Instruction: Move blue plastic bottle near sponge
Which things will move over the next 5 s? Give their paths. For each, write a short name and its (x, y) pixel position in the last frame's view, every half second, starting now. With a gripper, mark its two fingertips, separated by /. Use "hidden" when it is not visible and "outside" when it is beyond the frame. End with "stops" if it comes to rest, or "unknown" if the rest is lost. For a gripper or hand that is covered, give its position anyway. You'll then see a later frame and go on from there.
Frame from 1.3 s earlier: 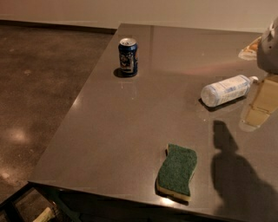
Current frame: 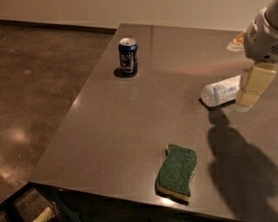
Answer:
plastic bottle with blue and white label: (228, 91) (228, 91) (228, 91) (228, 91) (228, 91) (229, 92) (230, 93) (233, 95) (233, 104) (230, 115) (226, 122)
robot gripper: (242, 109)/(229, 48) (241, 100)/(223, 48) (242, 98)/(221, 51) (243, 102)/(222, 57) (241, 102)/(223, 66) (237, 100)/(225, 77) (237, 100)/(226, 82) (241, 102)/(228, 84) (242, 112)/(227, 91) (239, 124)/(224, 100) (233, 132)/(218, 108)

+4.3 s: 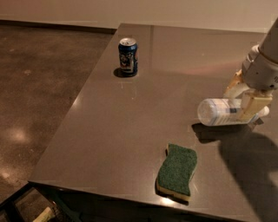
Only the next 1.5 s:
plastic bottle with blue and white label: (231, 112) (227, 120) (223, 128) (220, 133)
robot gripper: (241, 121)/(225, 98) (235, 130)/(220, 106) (230, 138)/(215, 114) (226, 143)/(211, 119)

